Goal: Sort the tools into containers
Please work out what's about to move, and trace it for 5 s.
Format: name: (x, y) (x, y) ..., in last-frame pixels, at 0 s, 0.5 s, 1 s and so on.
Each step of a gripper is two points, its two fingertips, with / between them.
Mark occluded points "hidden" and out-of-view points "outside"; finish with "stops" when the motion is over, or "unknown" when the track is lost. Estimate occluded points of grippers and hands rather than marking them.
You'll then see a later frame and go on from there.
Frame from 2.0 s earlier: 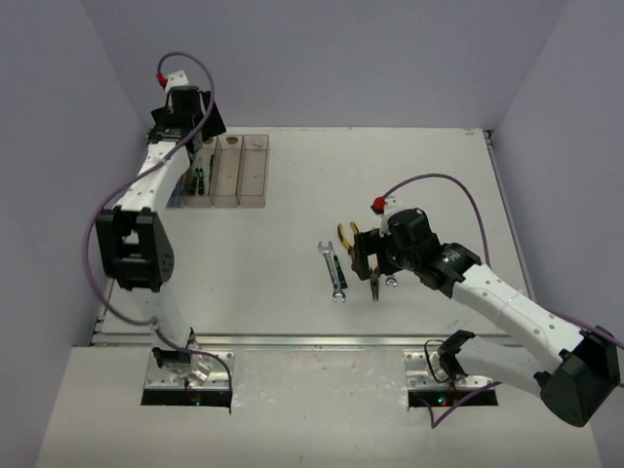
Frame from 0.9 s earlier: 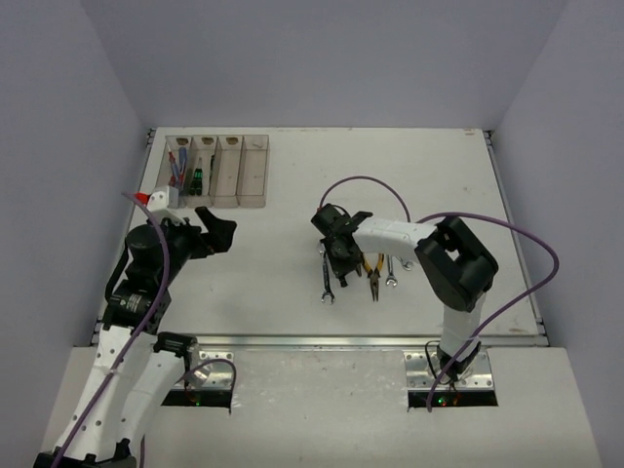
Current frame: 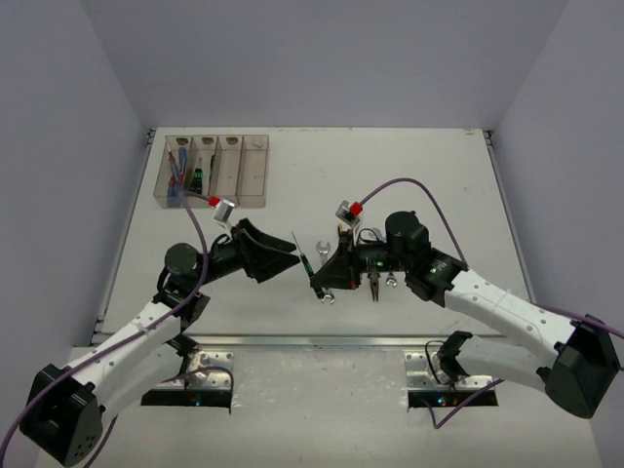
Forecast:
green and black screwdriver: (309, 268) (312, 249) (245, 147) hidden (207, 176) stops
yellow-handled long-nose pliers: (374, 272) (374, 272) (374, 272) (374, 272) (374, 272) (374, 272) (374, 272) (374, 272) (374, 272) (374, 268) (374, 256)
robot's left gripper: (295, 244)/(299, 257) (318, 252)/(318, 253) (233, 136)/(235, 135) (191, 149)/(192, 149) (185, 158)/(200, 157) (205, 141)/(243, 132) (208, 230)/(242, 228) (208, 227)/(242, 228) (212, 228)/(244, 230) (214, 229)/(247, 232) (255, 235)/(276, 242)
robot's right gripper: (312, 281)/(312, 281) (313, 276)/(315, 272) (357, 256)/(389, 246) (365, 268)/(396, 259) (362, 272)/(393, 262) (365, 277)/(396, 268) (378, 269)/(388, 267) (374, 260)/(378, 259) (378, 264)/(384, 264) (379, 262)/(380, 262) (381, 247)/(381, 247)

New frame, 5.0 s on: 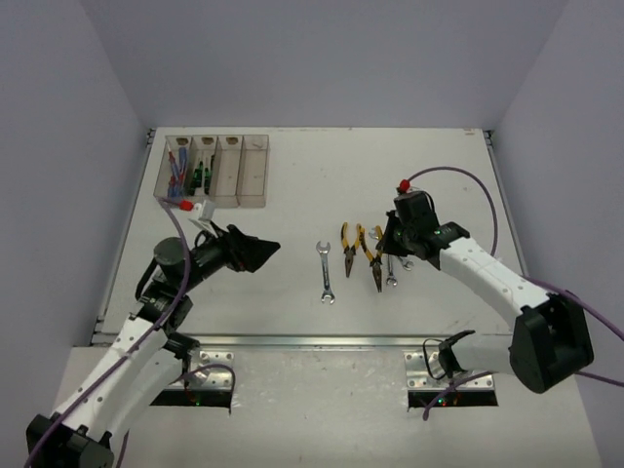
yellow-handled long-nose pliers: (374, 255) (363, 254) (362, 255) (347, 243) (282, 186) (228, 138) (229, 155) (229, 172) stops
robot's left gripper: (261, 239)/(281, 246) (330, 241)/(347, 247) (355, 234)/(359, 235) (353, 228)/(355, 228) (274, 157)/(276, 157) (210, 117)/(212, 117) (221, 137)/(223, 137) (203, 118)/(234, 111) (164, 172)/(196, 163) (200, 230)/(232, 228) (201, 228)/(233, 227)
robot's right gripper: (380, 247)/(380, 247) (365, 242)/(365, 242) (364, 245)/(364, 245) (356, 245)/(382, 247) (374, 246)/(404, 247) (373, 255)/(402, 254) (371, 259)/(400, 257) (371, 262)/(400, 260) (363, 260)/(393, 264) (354, 239)/(365, 241) (359, 244)/(359, 244)

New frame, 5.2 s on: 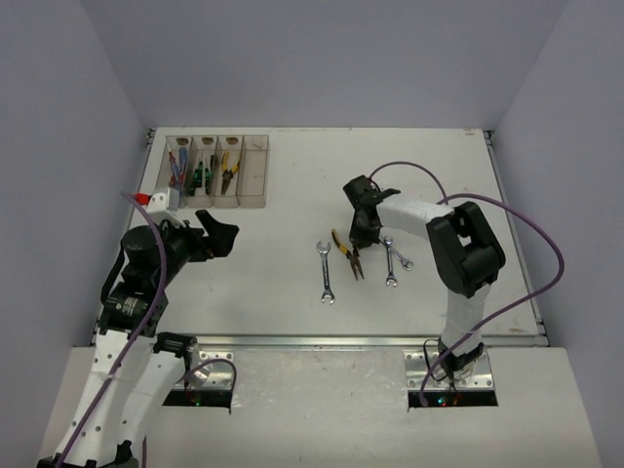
yellow and black pliers: (350, 252) (340, 250) (326, 246) (324, 247) (274, 175) (220, 133) (215, 154) (218, 171) stops
robot's left gripper: (206, 229)/(237, 228) (271, 241)/(291, 245) (294, 232)/(312, 233) (319, 229)/(321, 229) (291, 178)/(293, 178) (212, 110)/(214, 109) (219, 142)/(221, 142) (201, 120)/(233, 113) (181, 197)/(215, 187) (194, 227)/(227, 223) (197, 226)/(230, 224)
robot's right gripper: (358, 245)/(358, 245) (346, 240)/(346, 240) (329, 241)/(329, 241) (328, 241)/(328, 241) (352, 227)/(375, 238) (373, 239)/(398, 244) (367, 250)/(391, 251) (367, 255)/(394, 257) (329, 255)/(348, 253) (325, 273)/(334, 271) (327, 273)/(328, 273)

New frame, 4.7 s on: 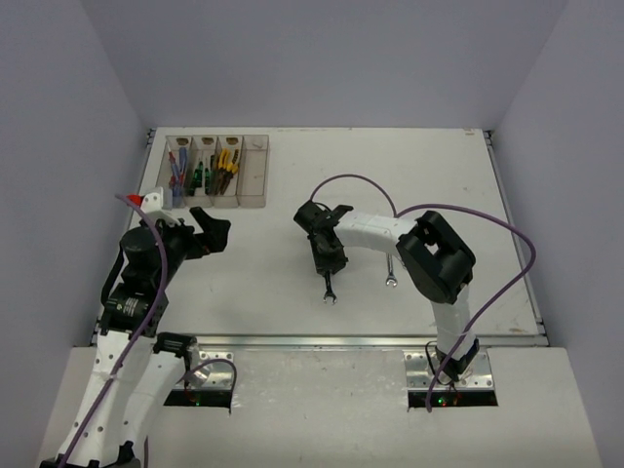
large silver wrench: (327, 273) (327, 273) (329, 264) (315, 261) (310, 263) (285, 184) (264, 147) (261, 167) (260, 175) stops
small silver wrench: (389, 261) (389, 261) (389, 261) (389, 261) (389, 261) (389, 261) (389, 261) (389, 261) (389, 261) (389, 261) (367, 262)
robot's left gripper: (195, 226)/(228, 223) (199, 226)/(232, 224) (241, 250)/(259, 242) (284, 252)/(297, 246) (309, 241)/(314, 240) (302, 187)/(302, 187) (262, 107)/(262, 107) (256, 149)/(258, 149) (241, 160)/(272, 153) (241, 224)/(271, 229) (242, 233)/(270, 240)
robot's right gripper: (325, 274)/(332, 272) (327, 273)/(327, 273) (329, 266)/(330, 266) (316, 263)/(317, 262) (310, 265)/(310, 264) (323, 260)/(354, 249) (366, 263)/(398, 255) (365, 270)/(396, 261) (366, 269)/(391, 263) (384, 261)/(393, 260) (384, 257)/(384, 257)

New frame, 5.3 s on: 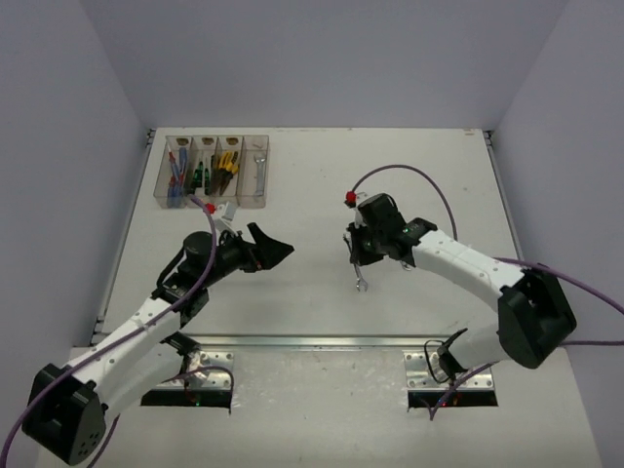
small silver wrench: (355, 262) (324, 271) (294, 222) (255, 160) (249, 164) (252, 176) stops
small silver wrench: (391, 249) hidden hidden (391, 249) (391, 249) (391, 249) (392, 248) (393, 249) (385, 254) (339, 267) (299, 268)
robot's left gripper: (272, 248)/(293, 249) (307, 246)/(321, 247) (307, 211)/(307, 211) (231, 112)/(231, 112) (240, 141)/(266, 141) (242, 190)/(273, 191) (244, 239)/(271, 249) (248, 241)/(273, 251) (246, 240)/(273, 250) (270, 257)/(289, 257) (296, 253)/(300, 253)
robot's right gripper: (354, 259)/(354, 259) (320, 267)/(320, 267) (316, 268)/(344, 250) (364, 267)/(396, 257) (363, 276)/(394, 266) (360, 254)/(389, 243) (382, 245)/(394, 240) (389, 250)/(395, 247) (389, 257)/(389, 257) (337, 270)/(337, 270) (296, 268)/(296, 268)

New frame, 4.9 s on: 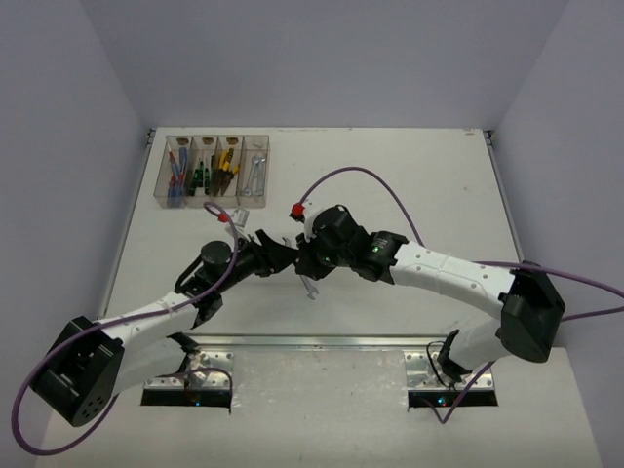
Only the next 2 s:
small silver wrench: (300, 268) (285, 219) (267, 180) (253, 177) (250, 176)
robot's left gripper: (291, 254)/(301, 253) (298, 213)/(298, 213) (246, 116)/(246, 116) (235, 145)/(259, 145) (181, 139)/(219, 129)
robot's right gripper: (298, 269)/(298, 269) (296, 266)/(326, 250) (362, 265)/(395, 253) (362, 277)/(393, 261) (371, 260)/(406, 248)

